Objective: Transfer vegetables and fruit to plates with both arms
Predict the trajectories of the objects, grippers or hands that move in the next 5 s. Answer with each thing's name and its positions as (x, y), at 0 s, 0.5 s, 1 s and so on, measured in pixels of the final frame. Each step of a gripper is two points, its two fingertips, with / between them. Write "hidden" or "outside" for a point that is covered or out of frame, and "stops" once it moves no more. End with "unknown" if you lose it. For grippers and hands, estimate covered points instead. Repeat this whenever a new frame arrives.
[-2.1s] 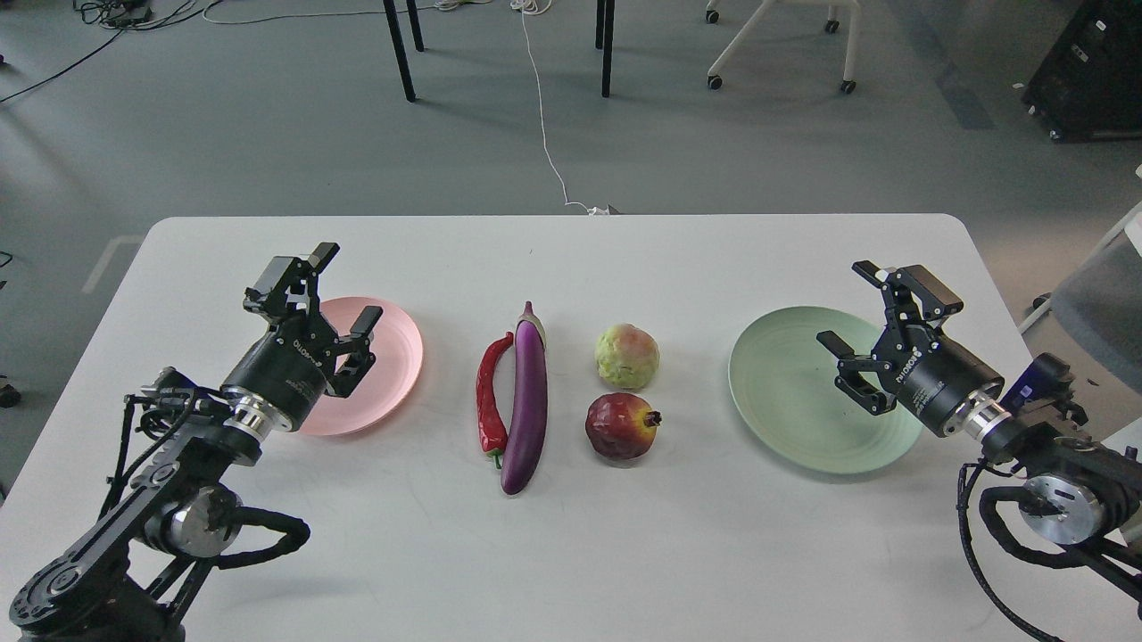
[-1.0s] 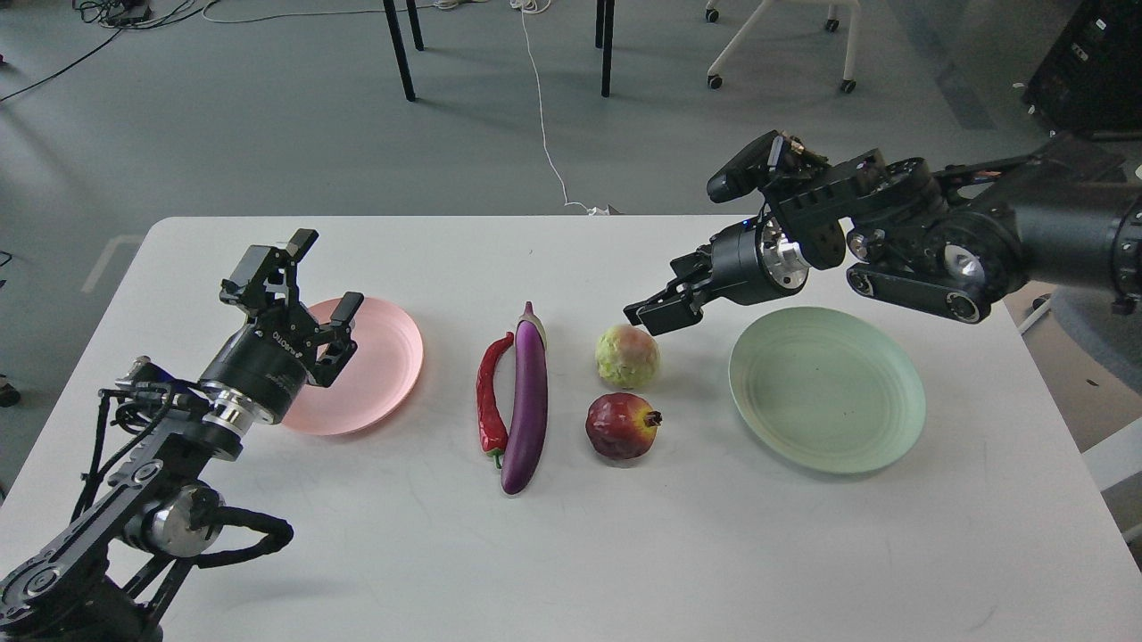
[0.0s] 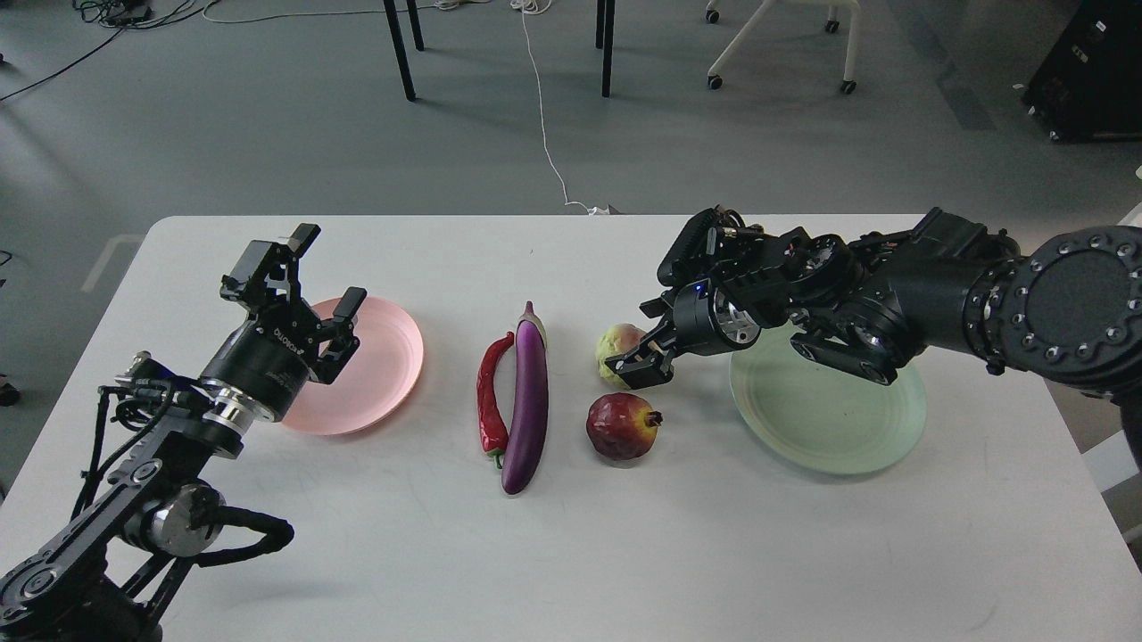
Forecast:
green-pink round fruit: (626, 357) (655, 313) (837, 320) (876, 342) (864, 356) (862, 358) hidden (862, 358) stops
dark red pomegranate: (621, 426) (621, 426) (621, 426) (621, 426) (621, 426) (621, 426) (621, 424) (674, 358) (784, 364) (830, 405) (837, 412)
robot's left gripper: (319, 230)/(366, 289) (321, 229)/(369, 288) (328, 228)/(375, 287) (333, 231)/(380, 290) (333, 231)/(379, 290) (328, 230)/(373, 290) (327, 231)/(373, 290) (329, 228)/(375, 288) (338, 230)/(383, 290) (336, 226)/(381, 287) (417, 239)/(426, 291)
robot's right gripper: (614, 364)/(639, 326) (636, 325)/(653, 303) (853, 299)/(876, 276) (848, 358)/(892, 320) (742, 326)/(784, 283) (621, 432)/(648, 375) (614, 435)/(628, 405) (665, 367)/(681, 338) (818, 386)/(840, 354) (824, 397)/(863, 350) (815, 158)/(813, 223)

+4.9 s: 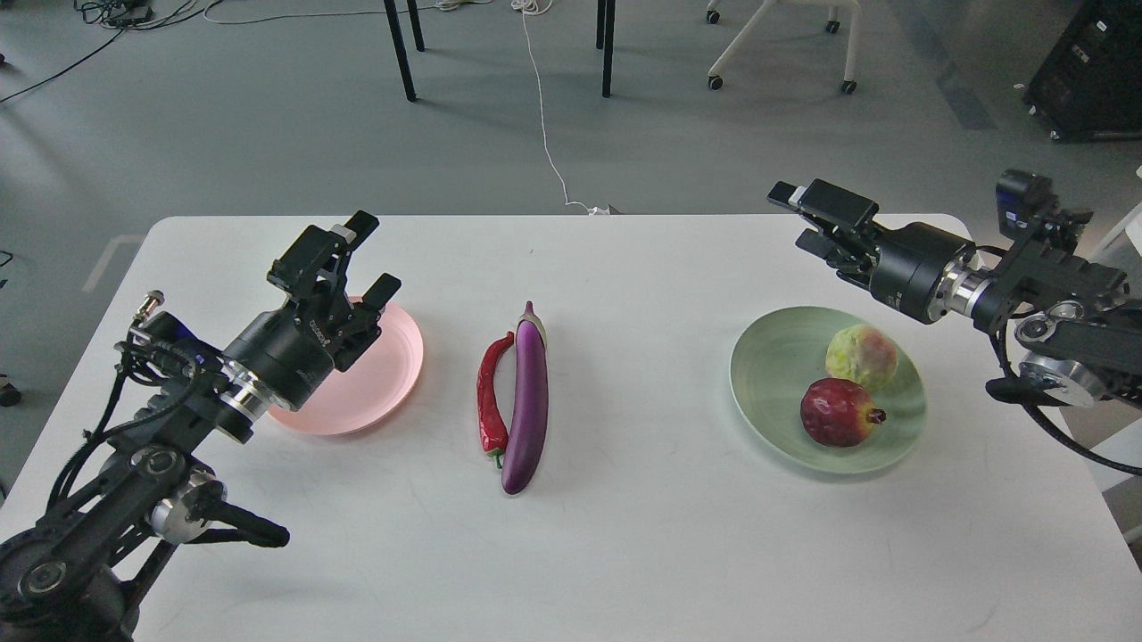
red chili pepper: (489, 398) (489, 398) (489, 398) (488, 397) (471, 381) (428, 336) (341, 361) (319, 371) stops
robot's left gripper: (382, 225)/(405, 283) (539, 347)/(489, 328) (499, 358)/(455, 327) (504, 376)/(474, 353) (490, 380)/(485, 376) (463, 310)/(457, 308) (358, 345)/(312, 330) (442, 325)/(388, 298) (582, 370)/(525, 347) (560, 392)/(506, 373) (535, 397)/(528, 395)
robot's right gripper: (779, 186)/(800, 234) (929, 185)/(879, 250) stops

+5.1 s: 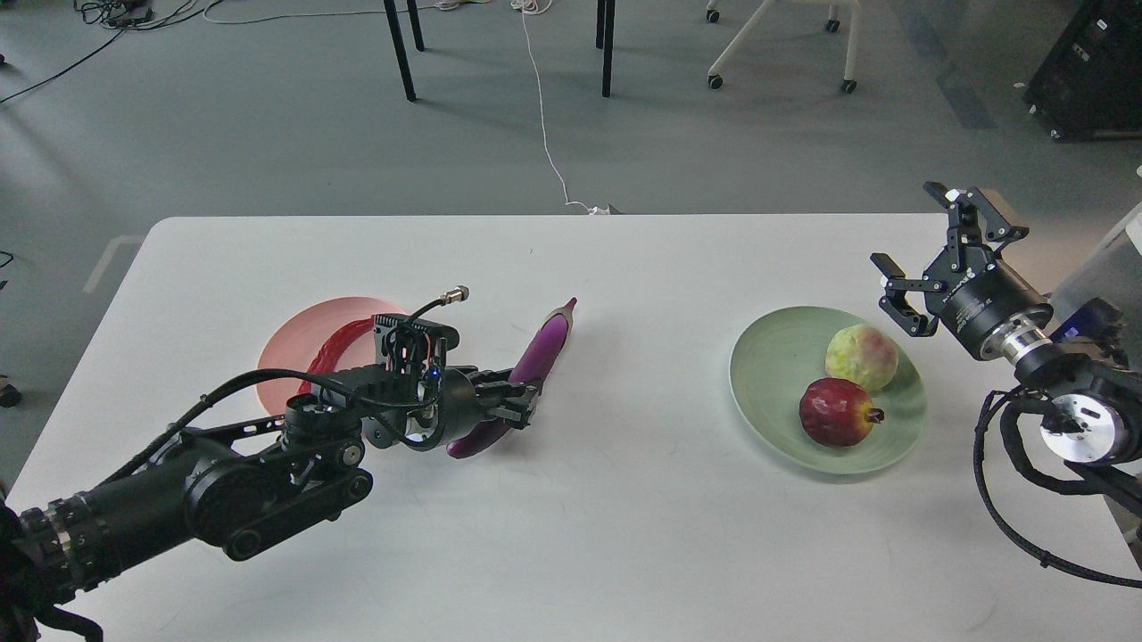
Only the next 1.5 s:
long purple eggplant: (519, 383) (455, 361) (399, 365) (343, 369)
robot's left gripper: (532, 391)/(524, 388) (391, 358)/(379, 354) (370, 373)/(309, 354) (414, 251)/(362, 263)

